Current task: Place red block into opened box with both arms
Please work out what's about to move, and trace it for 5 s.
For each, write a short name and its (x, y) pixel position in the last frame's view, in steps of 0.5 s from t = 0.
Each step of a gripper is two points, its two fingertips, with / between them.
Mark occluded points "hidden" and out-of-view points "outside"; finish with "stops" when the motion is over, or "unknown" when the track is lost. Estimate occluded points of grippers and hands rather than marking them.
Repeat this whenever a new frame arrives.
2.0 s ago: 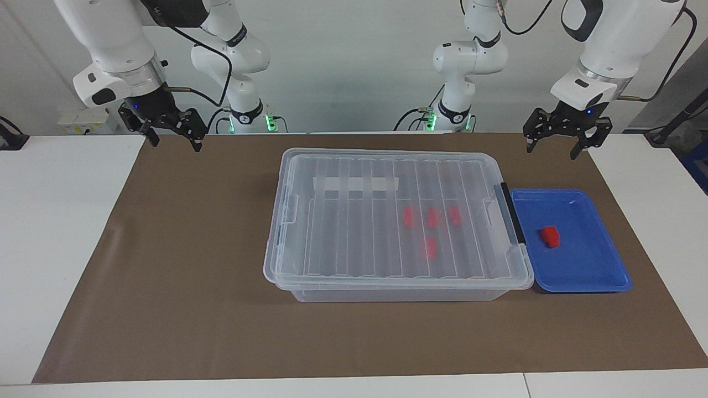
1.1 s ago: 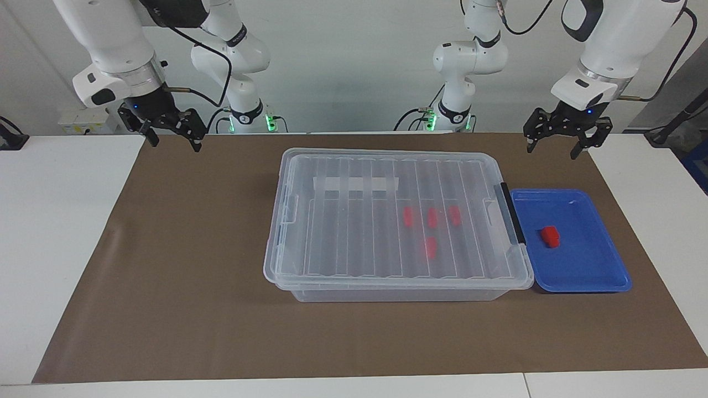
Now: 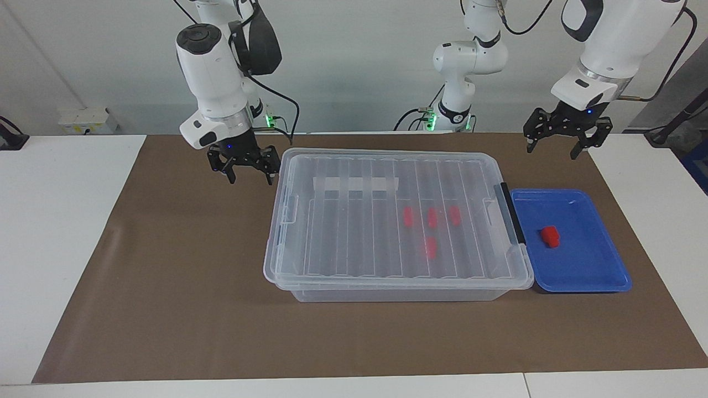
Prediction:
clear plastic lid: (393, 217) (393, 217) (393, 217) (393, 217) (393, 217) (382, 217) (376, 217) (377, 217) (377, 217) (368, 217) (347, 217)
robot's left gripper: (533, 150)/(573, 155) (534, 150)/(575, 155) (545, 159)/(585, 163) (556, 185)/(594, 185) (553, 209)/(586, 207) (553, 216)/(584, 212) (547, 234)/(575, 230) (543, 238)/(570, 233) (545, 238)/(572, 232) (547, 239)/(568, 234) (552, 239)/(561, 237)
robot's right gripper: (235, 181)/(270, 182) (245, 186)/(279, 186) (254, 188)/(287, 189) (255, 188)/(288, 189) (249, 190)/(283, 190) (234, 195)/(268, 192) (229, 196)/(262, 193) (235, 195)/(268, 192) (235, 196)/(269, 193) (230, 197)/(263, 194) (205, 201)/(238, 197)

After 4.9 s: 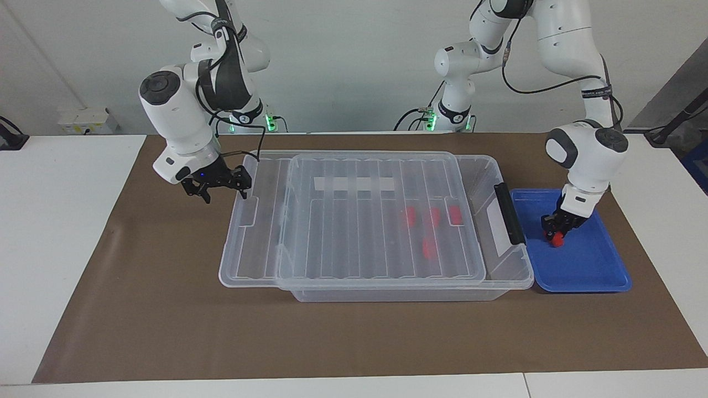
clear plastic lid: (353, 217) (330, 217) (307, 216) stops
red block: (555, 237) (557, 235) (574, 223) (539, 215) (490, 228) (463, 243) (458, 252) stops
robot's left gripper: (551, 239)/(563, 236) (550, 238)/(560, 236) (569, 222)/(581, 220) (519, 214)/(531, 210) (472, 229)/(484, 226) (462, 246)/(473, 243) (452, 252)/(463, 251) (449, 255)/(460, 254) (448, 256)/(463, 254) (445, 255)/(472, 252) (457, 242)/(488, 237)
robot's right gripper: (211, 200)/(244, 197) (188, 203)/(222, 196) (171, 202)/(205, 193) (168, 202)/(202, 192) (170, 189)/(205, 179) (177, 156)/(214, 153) (167, 137)/(206, 138) (148, 142)/(189, 145) (151, 146)/(192, 149) stops

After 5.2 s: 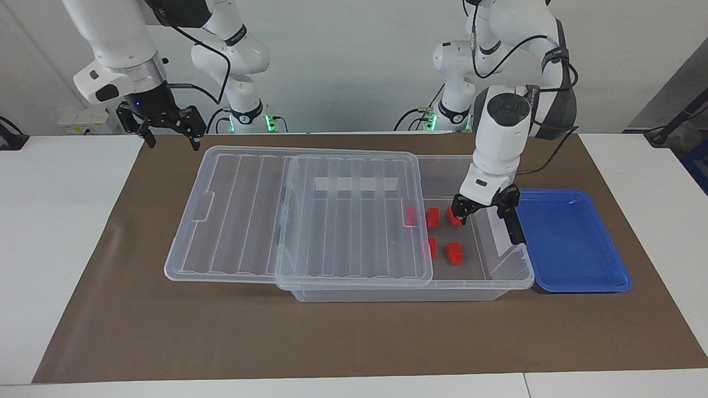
clear plastic lid: (302, 214) (302, 214) (302, 214) (302, 214) (304, 214) (306, 214) (333, 215) (361, 216) (381, 217) (388, 217) (393, 217)
robot's left gripper: (465, 223)/(499, 217) (513, 183)/(554, 180) (516, 165)/(557, 166) (524, 150)/(567, 151) (522, 158)/(564, 161) (521, 169)/(562, 172) (519, 174)/(560, 178) stops
robot's right gripper: (155, 145)/(196, 147) (156, 145)/(195, 148) (161, 170)/(169, 171) (163, 200)/(164, 200) (168, 229)/(168, 229) (176, 232)/(176, 232) (203, 231)/(203, 231) (238, 228)/(238, 227) (256, 224)/(257, 224) (265, 222)/(265, 222) (268, 221)/(269, 221)

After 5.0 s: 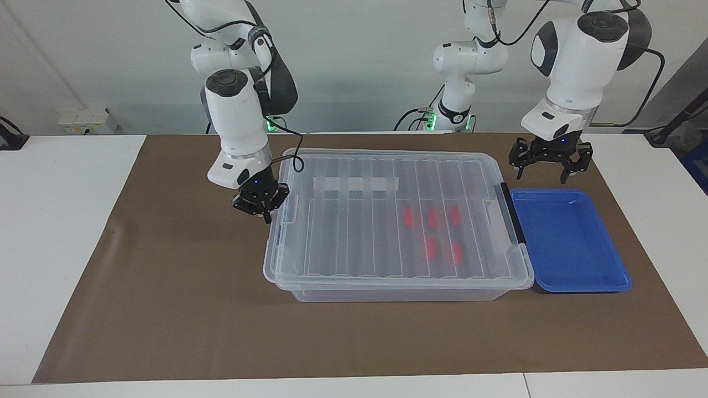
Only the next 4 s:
robot's left gripper: (522, 176)/(563, 180) (535, 156)/(578, 160) (556, 131)/(600, 136) (552, 136)/(596, 141) (551, 136)/(594, 141) (550, 136)/(594, 142) stops
robot's right gripper: (268, 221)/(269, 221) (258, 218)/(258, 218) (222, 208)/(223, 208) (172, 180)/(202, 184) (150, 144)/(191, 150) (155, 133)/(195, 139) stops

